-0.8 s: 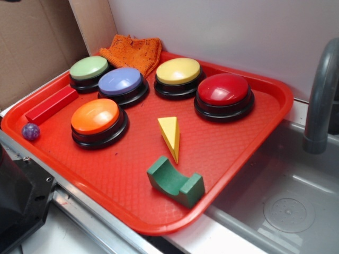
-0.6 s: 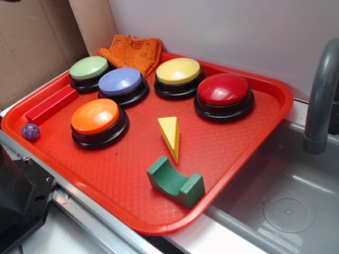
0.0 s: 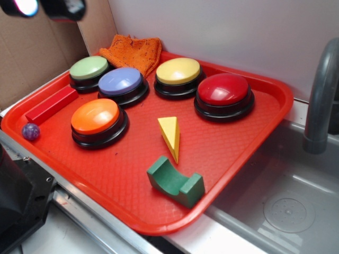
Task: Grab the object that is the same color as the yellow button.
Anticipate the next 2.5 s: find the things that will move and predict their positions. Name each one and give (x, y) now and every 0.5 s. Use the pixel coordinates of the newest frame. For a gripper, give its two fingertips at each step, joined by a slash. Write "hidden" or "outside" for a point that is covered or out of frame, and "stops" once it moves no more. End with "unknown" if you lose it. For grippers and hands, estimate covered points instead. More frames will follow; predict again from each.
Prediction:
yellow triangular block: (171, 136) (171, 136) (171, 136) (171, 136) (167, 129) (162, 121)
robot's right gripper: (38, 20)/(75, 21) (112, 79)/(160, 72) (150, 115)/(195, 107) (161, 138)/(204, 131) (166, 141)/(196, 138) (159, 112)/(185, 114)

